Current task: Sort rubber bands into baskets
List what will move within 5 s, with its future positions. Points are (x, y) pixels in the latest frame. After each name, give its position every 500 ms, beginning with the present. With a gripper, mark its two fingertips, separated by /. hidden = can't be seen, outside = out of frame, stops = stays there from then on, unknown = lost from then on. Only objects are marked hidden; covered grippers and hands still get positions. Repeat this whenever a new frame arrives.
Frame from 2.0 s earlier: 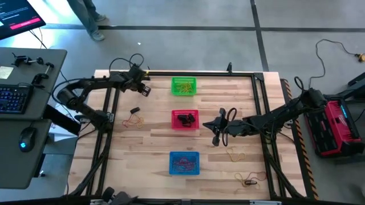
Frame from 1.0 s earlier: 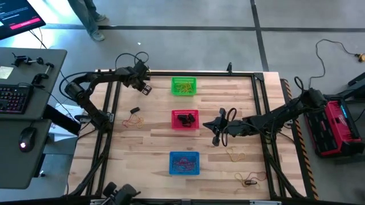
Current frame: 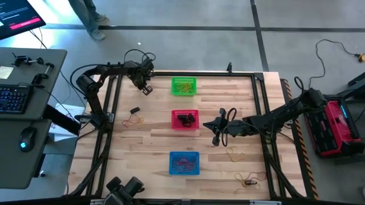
robot's left gripper: (140, 87)/(140, 87) (140, 86)/(140, 86) (141, 77)/(141, 77) (150, 78)/(150, 78) (164, 79)/(164, 79) (178, 75)/(178, 75) (184, 80)/(184, 80) (186, 82)/(186, 82) (183, 84)/(183, 84) (181, 86)/(181, 86) (180, 87)/(180, 89)

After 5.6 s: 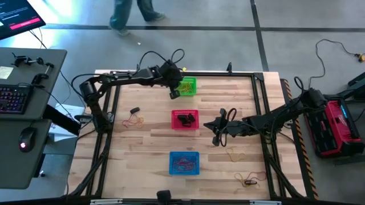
robot's left gripper: (180, 84)/(180, 84) (186, 84)/(186, 84) (183, 88)/(183, 88) (175, 98)/(175, 98) (172, 111)/(172, 111) (171, 119)/(171, 119) (171, 122)/(171, 122) stops
robot's right gripper: (204, 125)/(204, 125) (204, 124)/(204, 124) (204, 124)/(204, 124) (203, 128)/(203, 128) (203, 129)/(203, 129) (203, 129)/(203, 129) (203, 134)/(203, 132) (205, 139)/(205, 134) (217, 146)/(219, 141) (228, 159)/(231, 154) (231, 160)/(235, 154)

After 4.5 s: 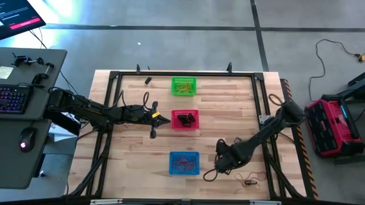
robot's right gripper: (228, 159)/(231, 154) (231, 160)/(235, 154) (230, 161)/(233, 156) (231, 160)/(231, 159) (224, 152)/(224, 152) (216, 125)/(216, 125) (204, 100)/(204, 100) (193, 83)/(193, 83) (189, 77)/(189, 77) (188, 79)/(188, 79) (186, 82)/(186, 82)

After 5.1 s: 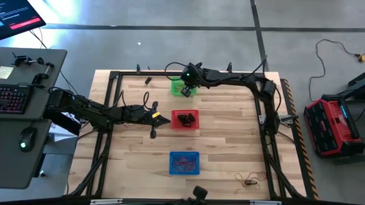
robot's right gripper: (186, 82)/(186, 82) (186, 86)/(187, 85) (185, 87)/(187, 84) (184, 83)/(184, 83) (195, 99)/(195, 99) (209, 146)/(209, 146) (230, 170)/(232, 167) (242, 192)/(245, 186) (248, 191)/(249, 184) (248, 188)/(249, 181) (249, 185)/(250, 181)

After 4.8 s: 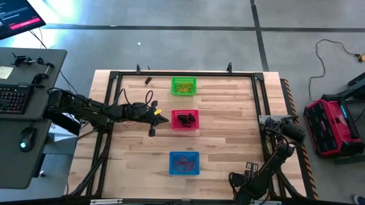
robot's right gripper: (249, 185)/(250, 179) (250, 185)/(250, 184) (228, 153)/(228, 153) (198, 122)/(198, 122) (189, 118)/(189, 118) (190, 118)/(190, 118) (189, 119)/(189, 119) (188, 119)/(188, 119) (184, 119)/(187, 114) (184, 117)/(184, 117) (181, 114)/(181, 114)

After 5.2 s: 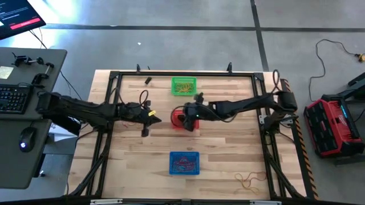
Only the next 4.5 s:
robot's left gripper: (162, 121)/(162, 121) (153, 131)/(153, 131) (147, 134)/(147, 134) (130, 137)/(131, 138) (128, 127)/(130, 131) (125, 123)/(128, 127) (123, 122)/(125, 126) (124, 124)/(126, 128) (124, 130)/(124, 130) (127, 133)/(127, 133)
robot's right gripper: (183, 112)/(183, 112) (185, 120)/(185, 120) (189, 125)/(189, 125) (190, 127)/(190, 127) (190, 128)/(190, 128) stops

